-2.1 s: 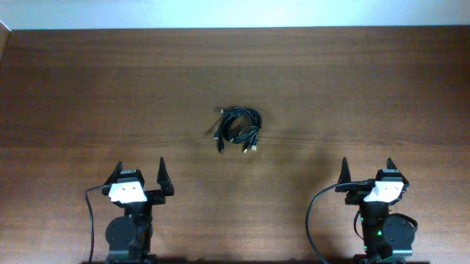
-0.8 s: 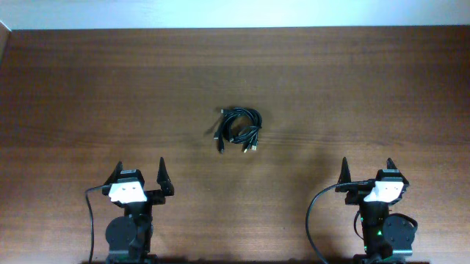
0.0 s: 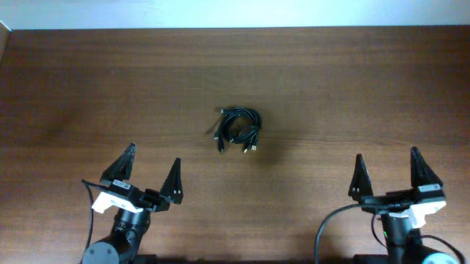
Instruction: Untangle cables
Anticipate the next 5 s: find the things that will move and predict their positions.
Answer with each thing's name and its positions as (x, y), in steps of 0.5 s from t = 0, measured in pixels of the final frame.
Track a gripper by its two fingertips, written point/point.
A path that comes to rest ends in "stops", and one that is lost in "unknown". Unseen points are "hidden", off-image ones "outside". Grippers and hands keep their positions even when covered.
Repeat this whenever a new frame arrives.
black USB cable A: (239, 128) (239, 128) (239, 128) (239, 128) (239, 128) (235, 125) (221, 96) (209, 77) (213, 88) (215, 106) (184, 119)
black USB cable B: (238, 128) (238, 128) (238, 128) (238, 128) (238, 128) (234, 126) (222, 108) (209, 100) (215, 112) (221, 129) (192, 140)
black USB cable C: (239, 127) (239, 127) (239, 127) (239, 127) (239, 127) (234, 126) (222, 109) (209, 102) (215, 114) (223, 131) (194, 142)
robot's left gripper: (134, 143)/(177, 157) (168, 91)/(200, 111) (169, 120)/(200, 138) (165, 140)/(196, 144) (166, 138)/(195, 141) (166, 137)/(194, 139) (158, 150)/(191, 151) (155, 162)/(192, 170) (165, 151)/(200, 173) (163, 141)/(199, 169) (180, 150)/(180, 150)
robot's right gripper: (360, 154)/(411, 147) (338, 203)/(379, 183) (314, 198)/(336, 176) (288, 131)/(309, 119) (246, 135)/(258, 113) (250, 129)/(250, 129) (220, 79)/(220, 79) (211, 52)/(211, 52) (215, 67)/(215, 67) (210, 82)/(210, 82) (174, 97)/(174, 97)

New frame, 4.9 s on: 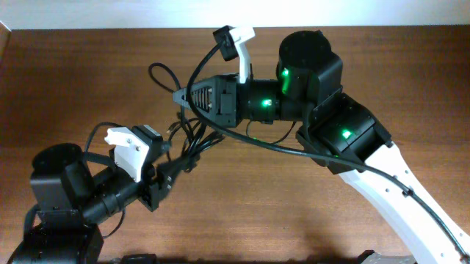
black USB cable A: (184, 119) (184, 117) (184, 125) (200, 149) (184, 129) (186, 131) (196, 134) (233, 134) (265, 122) (246, 103) (213, 103)
black USB cable B: (192, 139) (192, 141) (190, 142) (200, 151) (184, 131) (186, 133) (196, 136) (230, 135) (259, 127) (236, 125) (199, 127)
black USB cable C: (194, 142) (194, 142) (192, 144) (201, 152) (186, 132) (188, 135) (196, 137) (227, 135) (254, 126) (241, 140) (210, 137)
robot's left gripper: (172, 144)/(189, 158) (173, 145)/(188, 157) (180, 151)/(180, 151) (179, 147)/(179, 147) (158, 119)/(158, 119) (158, 122)/(158, 122) (165, 124)/(165, 124) (160, 107)/(160, 107) (156, 106)/(168, 107) (163, 139)/(198, 154) (186, 163)/(214, 159)
robot's right gripper: (175, 97)/(175, 97) (172, 93)/(172, 93) (171, 91)/(171, 91) (209, 94)/(218, 96) (234, 137)/(248, 130) (223, 135)/(235, 123) (203, 125)/(221, 123) (234, 119)/(234, 119) (328, 102)/(328, 102) (247, 64)/(247, 64) (218, 66)/(218, 66)

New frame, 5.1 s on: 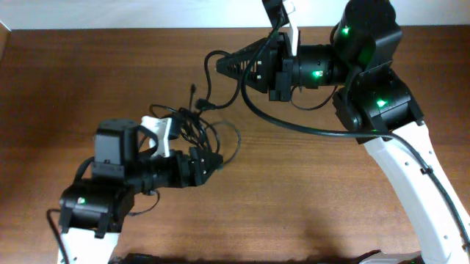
black USB cable A: (207, 104) (201, 120) (207, 116) (285, 135) (318, 136) (315, 141) (311, 145) (239, 106) (204, 108) (208, 112) (224, 95)
black USB cable B: (192, 128) (197, 139) (197, 135) (266, 151) (314, 140) (311, 144) (308, 149) (238, 112) (207, 120) (214, 137) (228, 141)
black USB cable C: (204, 135) (210, 148) (211, 143) (258, 153) (305, 141) (303, 144) (301, 147) (236, 113) (208, 122) (214, 136) (227, 135)
robot's left gripper: (197, 159)/(222, 159) (205, 150)/(224, 149) (213, 146)/(213, 146) (191, 153)/(195, 155) (176, 151)/(209, 169) (177, 152)/(213, 167) (166, 142)/(205, 154) (173, 143)/(211, 149) (179, 140)/(216, 150) (180, 134)/(216, 145) (178, 134)/(216, 144)
robot's right gripper: (217, 66)/(217, 66) (197, 87)/(197, 86) (213, 75)/(213, 75) (338, 77)/(338, 77) (339, 88)/(378, 91) (310, 129)/(337, 109) (307, 128)/(307, 128) (249, 52)/(249, 52) (191, 82)/(191, 82) (221, 69)/(221, 69) (219, 44)/(219, 44)

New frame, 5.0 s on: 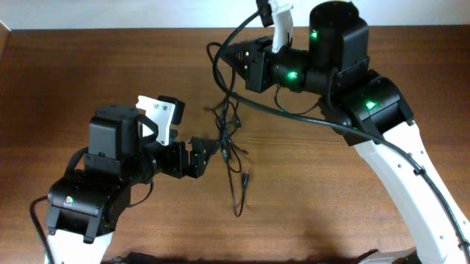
black USB cable A: (225, 99) (213, 63) (214, 67) (244, 64) (346, 62) (449, 106) hidden hidden hidden hidden hidden
black USB cable B: (230, 145) (213, 107) (208, 130) (196, 144) (184, 158) stops
black USB cable C: (228, 138) (211, 108) (207, 118) (189, 132) (166, 156) stops
robot's left gripper: (178, 134)/(216, 144) (177, 136)/(215, 145) (192, 119)/(192, 119) (157, 120)/(169, 120) (163, 124)/(177, 125) (186, 121)/(199, 122) (203, 118)/(219, 124) (201, 112)/(219, 119) (160, 123)/(187, 130) (154, 125)/(181, 129) (155, 126)/(180, 128)
robot's right gripper: (220, 49)/(220, 49) outside (205, 10)/(205, 10) outside outside outside outside (445, 65)/(466, 83) (243, 90)/(267, 73) (203, 118)/(224, 98) (186, 107)/(203, 97)

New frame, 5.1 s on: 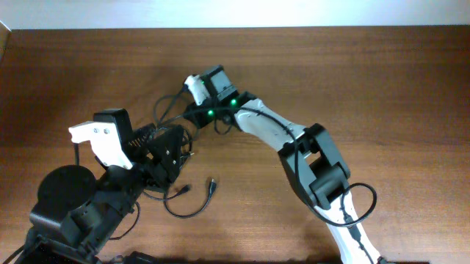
black USB cable B: (182, 156) (189, 94) (237, 77) (303, 86) (386, 104) (454, 121) (466, 132) stops
black USB cable C: (166, 158) (179, 125) (216, 130) (241, 142) stops
robot's left gripper: (155, 126)/(180, 128) (155, 129)/(181, 131) (156, 145)/(182, 146) (147, 148)/(188, 147) (147, 147)/(188, 147) (145, 146)/(185, 145) (145, 145)/(184, 142) (135, 143)/(179, 138) (132, 148)/(176, 142) stops
robot's right gripper: (182, 112)/(186, 110) (186, 54)/(186, 54) outside outside outside outside outside (365, 64)/(396, 79) (272, 91)/(306, 87) (232, 139)/(268, 117) (260, 165)/(298, 150)

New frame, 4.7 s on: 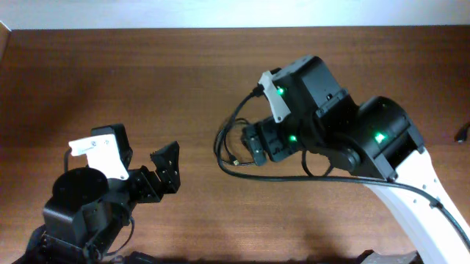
black USB cable C: (241, 142) (241, 142) (244, 136) (292, 123) (410, 101) hidden hidden hidden hidden hidden hidden
robot's left gripper: (132, 150)/(176, 145) (132, 150)/(176, 145) (132, 152)/(177, 147) (132, 153)/(177, 148) (132, 155)/(177, 150) (132, 152)/(177, 148) (123, 132)/(169, 126) (94, 137)/(141, 124) (84, 157)/(130, 145) (77, 158)/(125, 143) (85, 162)/(125, 140)
robot's right gripper: (246, 142)/(284, 122) (245, 170)/(279, 158) (247, 144)/(247, 144) (260, 49)/(261, 49) outside outside outside (403, 150)/(454, 163) (351, 179)/(396, 169) (346, 179)/(388, 169) (346, 179)/(388, 169)

